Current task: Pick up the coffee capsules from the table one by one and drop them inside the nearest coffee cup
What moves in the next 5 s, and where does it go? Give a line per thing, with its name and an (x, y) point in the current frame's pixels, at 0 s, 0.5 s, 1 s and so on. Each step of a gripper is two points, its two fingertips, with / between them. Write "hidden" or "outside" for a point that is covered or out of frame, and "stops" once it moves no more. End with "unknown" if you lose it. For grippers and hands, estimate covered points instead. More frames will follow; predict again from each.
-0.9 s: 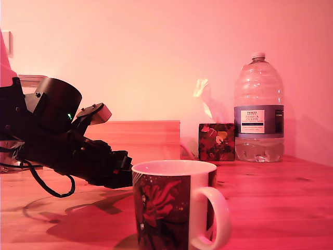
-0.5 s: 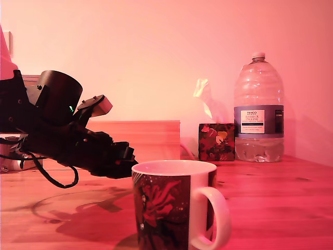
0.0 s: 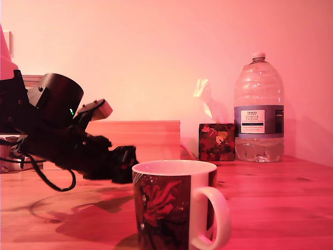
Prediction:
small coffee capsule with pink lid: hidden hidden hidden hidden hidden hidden (153, 116) (158, 100) (160, 90) (146, 118) (145, 123)
black robot gripper: (158, 187)/(147, 178) (170, 179)/(153, 169) (172, 178)/(156, 168) (173, 189)/(158, 178) (167, 192)/(161, 186) (167, 185)/(161, 180) (163, 148)/(157, 144) (165, 109)/(159, 109) (167, 100)/(161, 102) (152, 133)/(147, 132) (151, 140)/(146, 137)

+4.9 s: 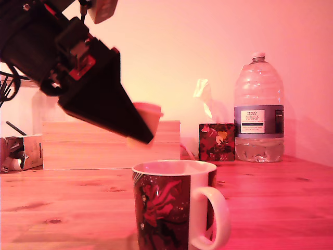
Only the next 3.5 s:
small coffee capsule with pink lid: (144, 124) (148, 118) (172, 126) (175, 144) hidden hidden hidden hidden
black robot gripper: (150, 141)/(146, 139) (153, 134)/(148, 132) (175, 143)/(169, 140) (177, 163)/(171, 158) (180, 167)/(168, 159) (171, 146)/(158, 139) (153, 111)/(144, 109) (143, 90)/(136, 91)

